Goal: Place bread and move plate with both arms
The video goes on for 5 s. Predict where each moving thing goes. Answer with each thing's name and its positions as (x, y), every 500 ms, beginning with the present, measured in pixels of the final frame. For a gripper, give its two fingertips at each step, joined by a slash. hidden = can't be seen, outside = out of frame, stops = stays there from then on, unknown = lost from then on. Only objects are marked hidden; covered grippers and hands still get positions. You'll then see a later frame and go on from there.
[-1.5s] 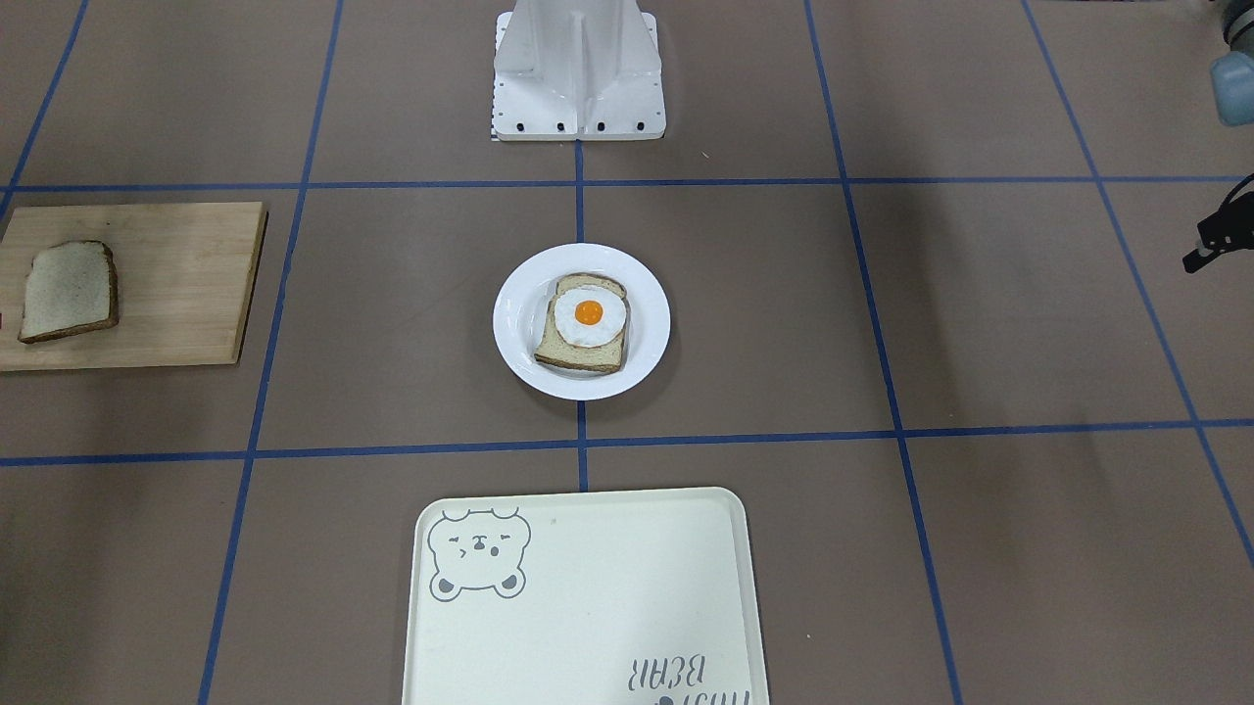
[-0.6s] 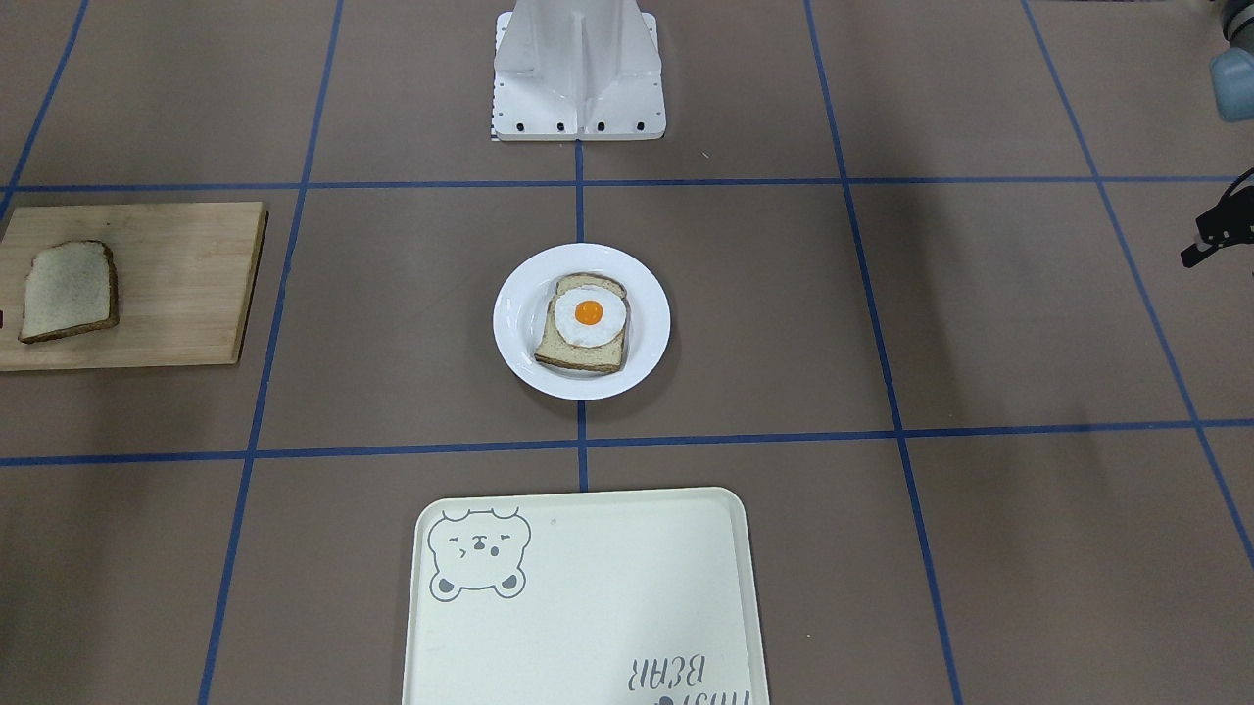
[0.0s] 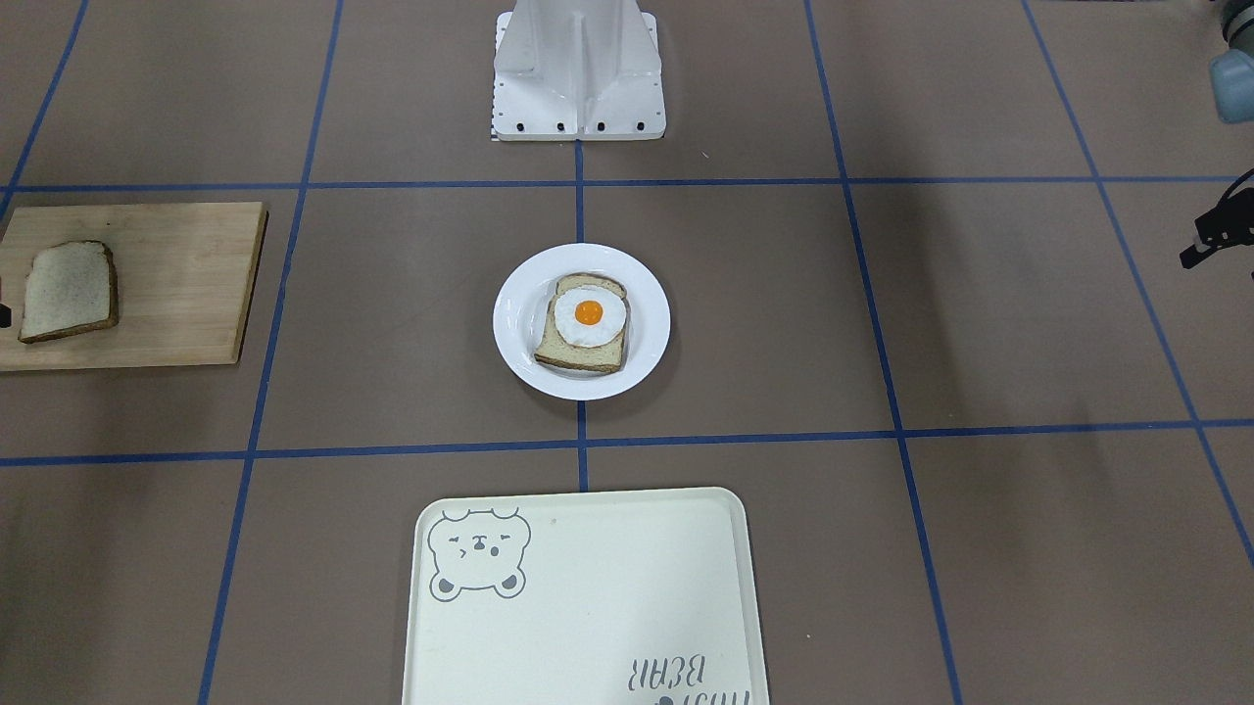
plain bread slice: (69, 292) (69, 292) (69, 292) (69, 292) (69, 292) (69, 292) (69, 292) (71, 292) (82, 291) (99, 291) (116, 295)
robot's right gripper: (8, 320)/outside (34, 312)/outside (22, 282)/outside (7, 277)/outside (13, 303)/outside (52, 302)/outside (59, 301)/(20, 309) (48, 303)/(37, 305) (51, 300)/(45, 302) (56, 300)/(54, 300) (65, 296)/(63, 296)

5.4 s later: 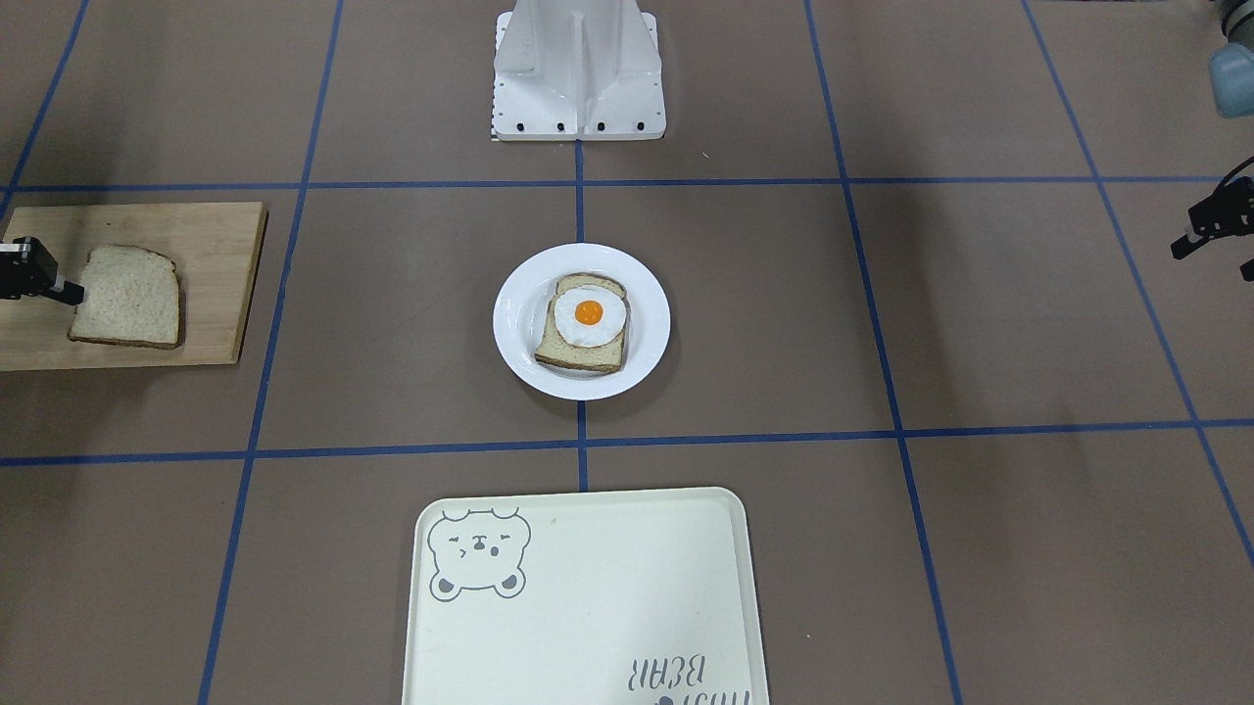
plain bread slice: (127, 298) (175, 317) (351, 314) (517, 299) (607, 289) (601, 292) (594, 297) (588, 302) (581, 307) stops
robot's left gripper: (1240, 276)/(1176, 255) (1240, 276)/(1176, 255) (1240, 276)/(1176, 255) (1240, 276)/(1176, 255) (1240, 276)/(1175, 254) (1240, 275)/(1175, 254) (1239, 275)/(1174, 253) (1239, 274)/(1174, 251) (1239, 274)/(1173, 252) (1195, 262)/(1136, 241) (963, 257)/(905, 244)
robot's right gripper: (82, 298)/(81, 299) (127, 317)/(126, 317) (300, 319)/(298, 319) (521, 296)/(519, 296) (581, 282)/(579, 282) (572, 285)/(571, 286) (564, 291)/(562, 292) (551, 304)/(550, 304) (561, 306)/(533, 310) (512, 301)/(457, 312) (282, 327)/(228, 340)

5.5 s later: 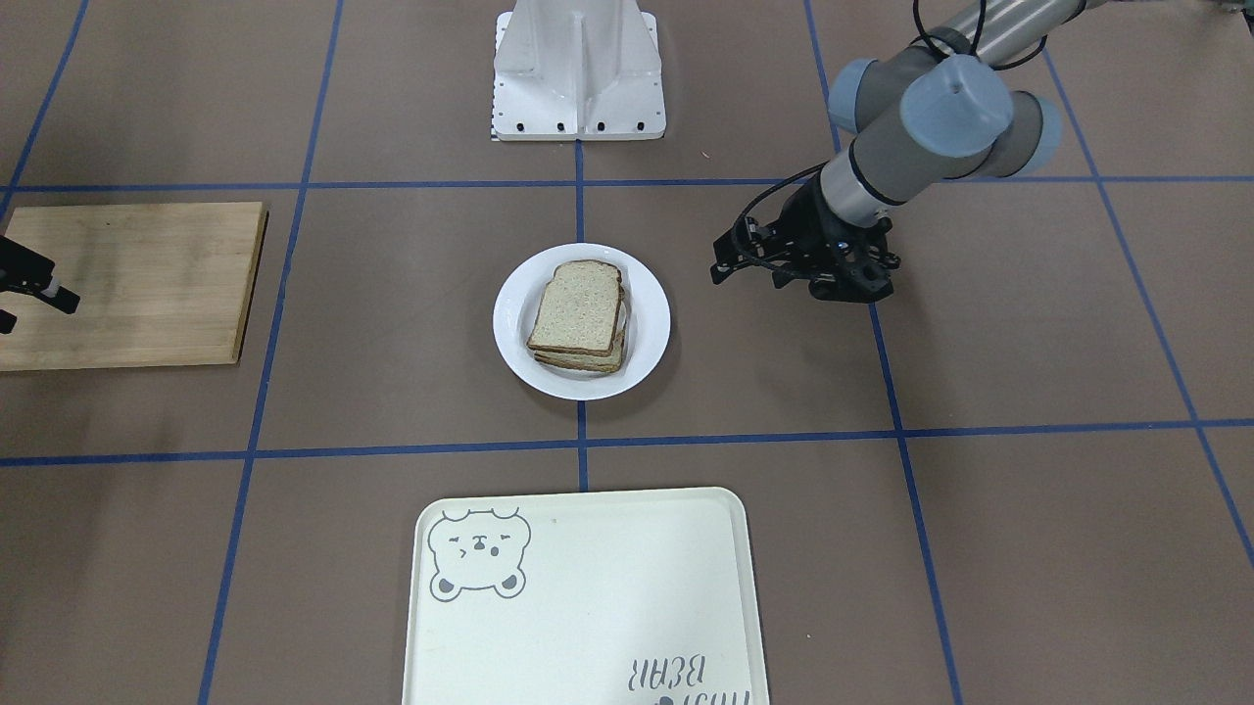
plain bread slice: (578, 309) (578, 309) (578, 309) (578, 309) (578, 309) (578, 309) (567, 310) (556, 311) (543, 310) (546, 369) (555, 439)
round white plate: (582, 321) (582, 321) (582, 321) (582, 321) (582, 321) (582, 321) (575, 322) (567, 323) (556, 324) (559, 379) (567, 446)
bread slice with fried egg: (584, 323) (584, 323) (584, 323) (584, 323) (584, 323) (584, 323) (576, 323) (569, 323) (560, 324) (563, 381) (570, 447)
robot's left gripper: (776, 282)/(720, 276) (736, 300)/(689, 297) (719, 304)/(675, 302) (681, 304)/(649, 302) (670, 303)/(645, 302) (666, 301)/(641, 299) (655, 300)/(636, 299) (637, 293)/(632, 292) (625, 286)/(622, 285) (618, 302)/(616, 301) (633, 391)/(632, 391)
robot's right gripper: (76, 309)/(18, 327) outside outside stops

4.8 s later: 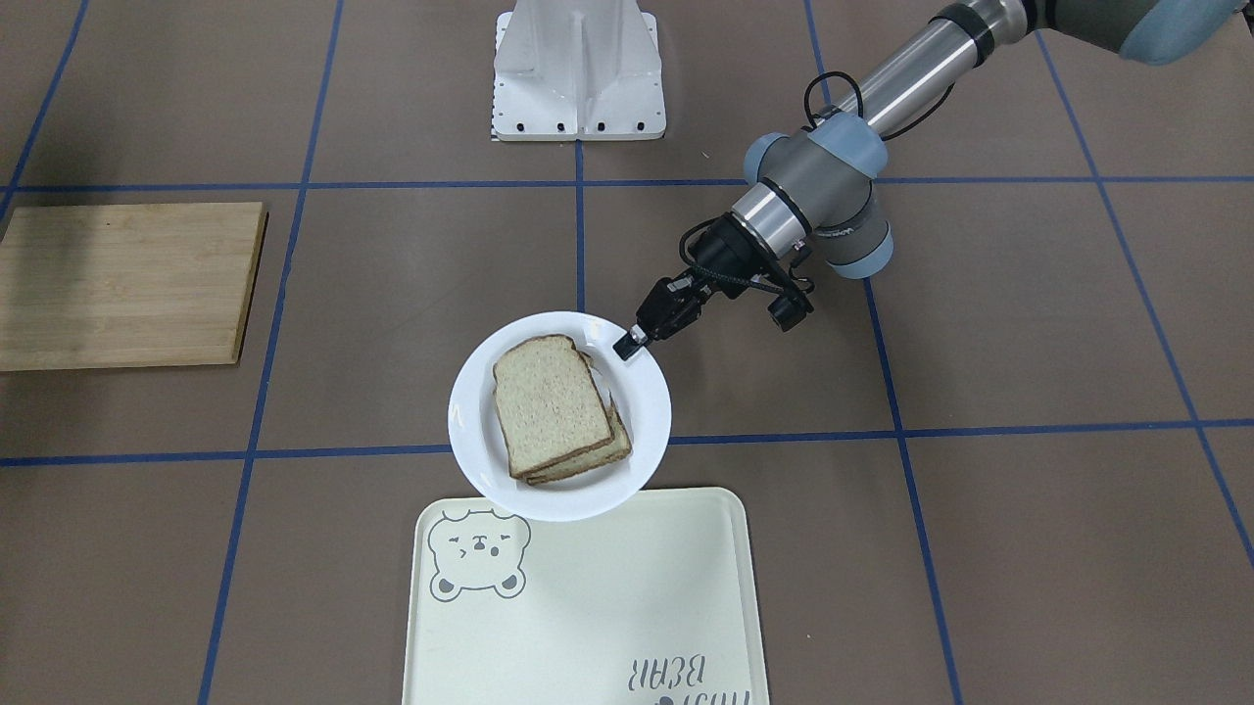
plain bread slice: (549, 407) (566, 497) (582, 580) (579, 589) (576, 598) stops
round white plate: (560, 415) (579, 500) (595, 580) (592, 587) stops
bread slice with fried egg: (564, 417) (582, 500) (597, 578) (594, 586) stops
robot's left gripper: (622, 354)/(621, 354) (638, 445)/(637, 445) (619, 488)/(618, 489) (610, 501)/(609, 502) (610, 492)/(600, 503) (685, 437)/(671, 448) (881, 427)/(854, 432) (1171, 424)/(1101, 426) outside/(1230, 342) outside/(1227, 263) outside/(1218, 233)

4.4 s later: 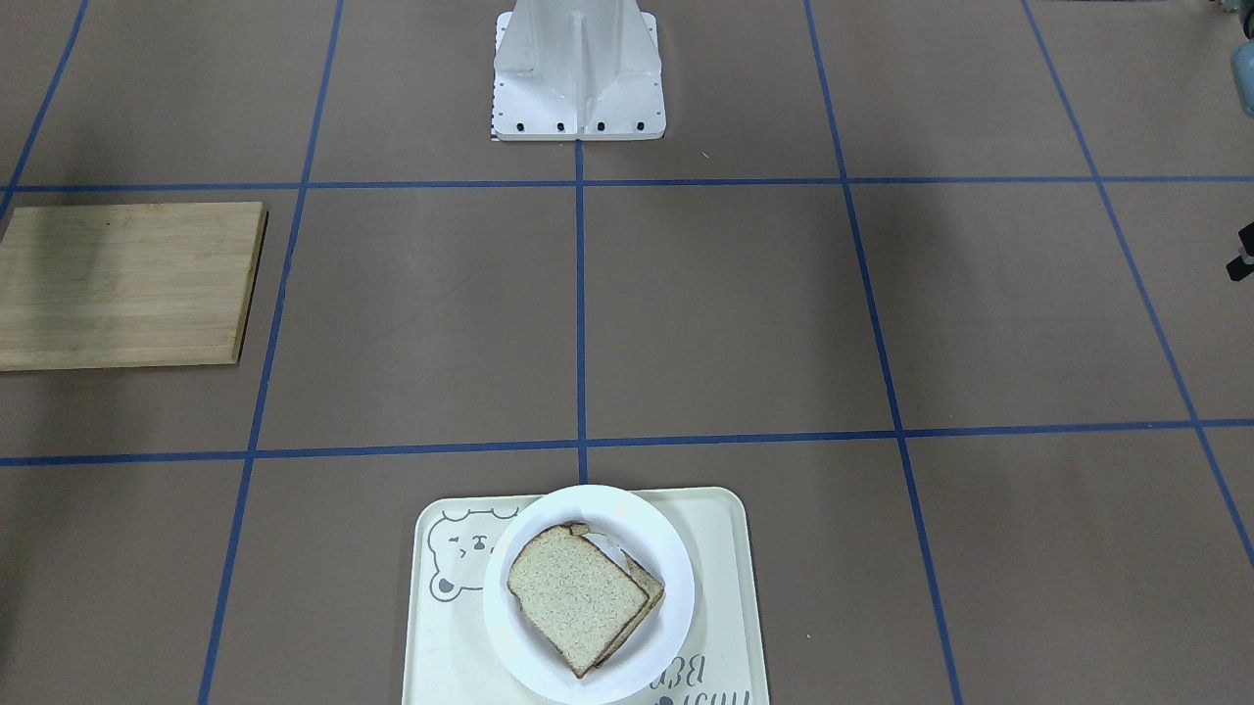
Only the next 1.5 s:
robot's left gripper: outside/(1232, 273) outside/(1218, 236) stops

